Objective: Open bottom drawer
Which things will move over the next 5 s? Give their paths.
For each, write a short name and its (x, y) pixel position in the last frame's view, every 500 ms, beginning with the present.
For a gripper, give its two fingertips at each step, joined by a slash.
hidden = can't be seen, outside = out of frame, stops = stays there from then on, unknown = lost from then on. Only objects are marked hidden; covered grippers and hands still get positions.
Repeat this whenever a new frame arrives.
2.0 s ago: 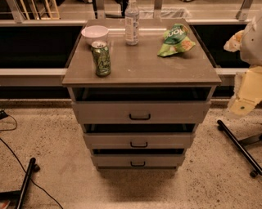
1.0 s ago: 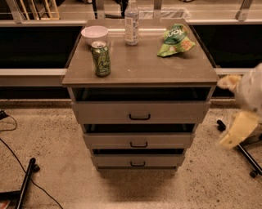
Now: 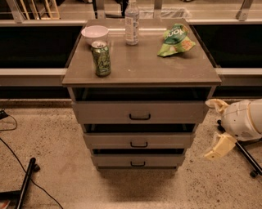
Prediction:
robot gripper with yellow fingers: (206, 103)/(204, 157) (183, 121)/(183, 170) (160, 140)/(161, 183) (162, 146)/(164, 186) (164, 153)/(166, 188) (167, 157)/(170, 192) (167, 156)/(170, 191) (165, 154)/(168, 188) (164, 151)/(165, 183) (163, 150)/(164, 178) (163, 151)/(162, 173)

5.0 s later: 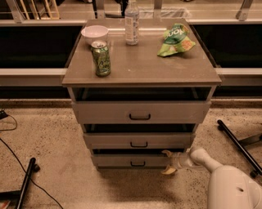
grey drawer with black handle: (138, 158) (138, 159) (138, 161) (138, 164) (138, 169) (138, 171) (138, 172) stops
robot gripper with yellow fingers: (163, 151)/(162, 173) (162, 154)/(161, 170) (161, 158)/(161, 172) (161, 163)/(161, 176) (160, 174)/(161, 185) (159, 178)/(161, 190) (158, 176)/(160, 191) (157, 170)/(158, 179) (156, 164)/(157, 168) (154, 171)/(155, 174) (152, 178)/(154, 181)

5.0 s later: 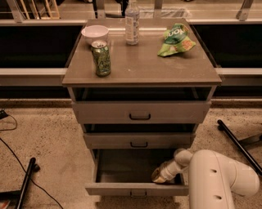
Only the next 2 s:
robot gripper with yellow fingers: (152, 178)/(154, 181) (152, 183)/(153, 187) (152, 189)/(153, 193) stops

